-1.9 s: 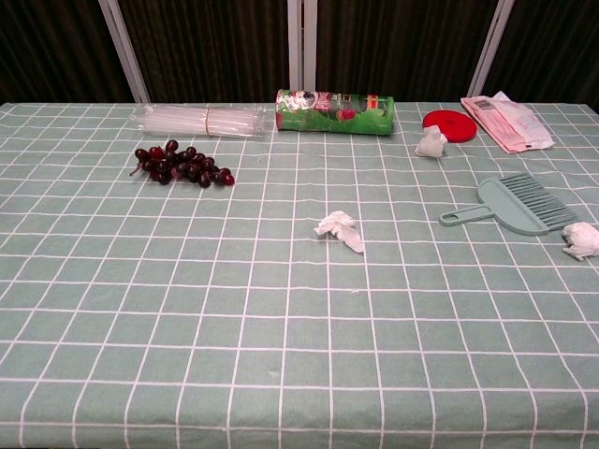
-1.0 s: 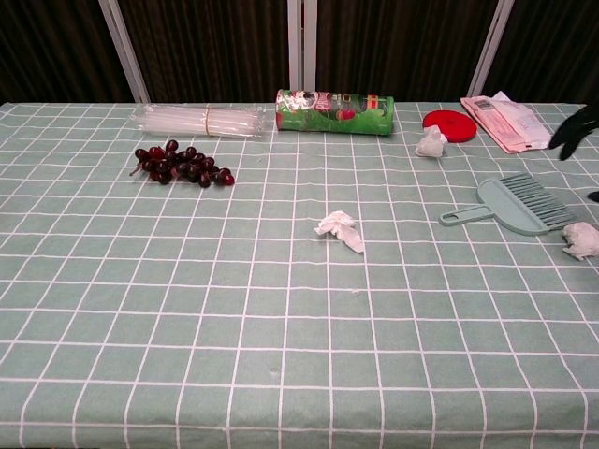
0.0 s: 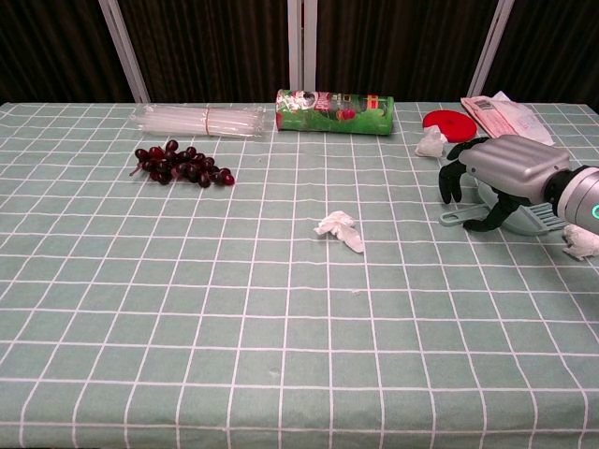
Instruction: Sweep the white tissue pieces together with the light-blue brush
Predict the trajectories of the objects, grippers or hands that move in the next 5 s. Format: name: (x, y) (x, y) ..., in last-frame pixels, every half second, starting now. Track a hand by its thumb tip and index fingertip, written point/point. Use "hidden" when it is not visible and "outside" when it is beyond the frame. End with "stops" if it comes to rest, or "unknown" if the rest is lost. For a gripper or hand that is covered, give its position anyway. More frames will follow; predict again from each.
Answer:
light-blue brush: (518, 206) (522, 199) (549, 168) hidden (529, 227) (443, 203) (381, 182) (459, 125) (448, 132) (412, 160) (421, 149)
crumpled white tissue ball: (582, 240) (582, 240) (582, 240) (582, 240) (538, 235) (430, 219) (369, 214) stops
crumpled white tissue wad: (431, 143) (431, 143) (431, 143) (431, 143) (431, 143) (431, 143) hidden (431, 143) (431, 143) (407, 154) (405, 142)
right robot hand: (465, 225)/(446, 202) (469, 213)/(455, 198) (500, 154)/(491, 137) outside (498, 177)/(490, 168) (414, 154)/(407, 146) (341, 137)/(337, 124) (413, 91)/(405, 77) (400, 104)/(393, 93) (371, 130)/(362, 118) (386, 107)/(375, 92)

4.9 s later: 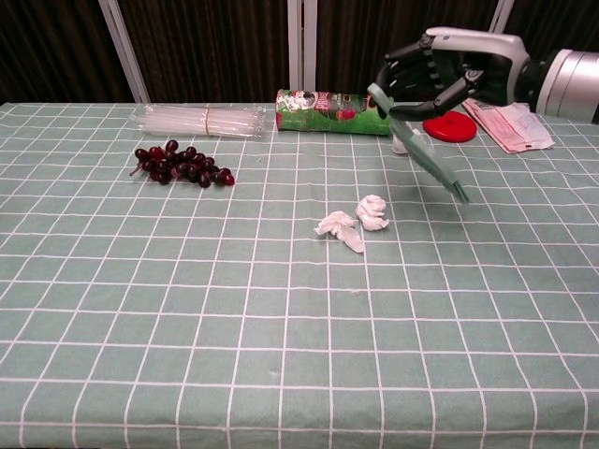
light-blue brush: (426, 154) (403, 128) (392, 124) (403, 150) (420, 150) (413, 127) (383, 137) (398, 167) (416, 153) (367, 160) (357, 157)
crumpled white tissue ball: (373, 213) (373, 213) (373, 213) (373, 213) (373, 213) (373, 213) (373, 213) (373, 213) (372, 214) (367, 219) (363, 221)
crumpled white tissue wad: (405, 141) (406, 144) (406, 149) (405, 160) (400, 162) (396, 152) (387, 161) (371, 180) (366, 183) (343, 194) (328, 204)
right robot hand: (391, 111)/(380, 95) (364, 87)/(356, 76) (350, 85)/(344, 76) (360, 110)/(354, 100) (379, 107)/(369, 94) (369, 85)/(361, 73) (338, 97)/(332, 87) (358, 119)/(348, 106) (380, 93)/(365, 84) (326, 103)/(316, 94) (316, 100)/(306, 90)

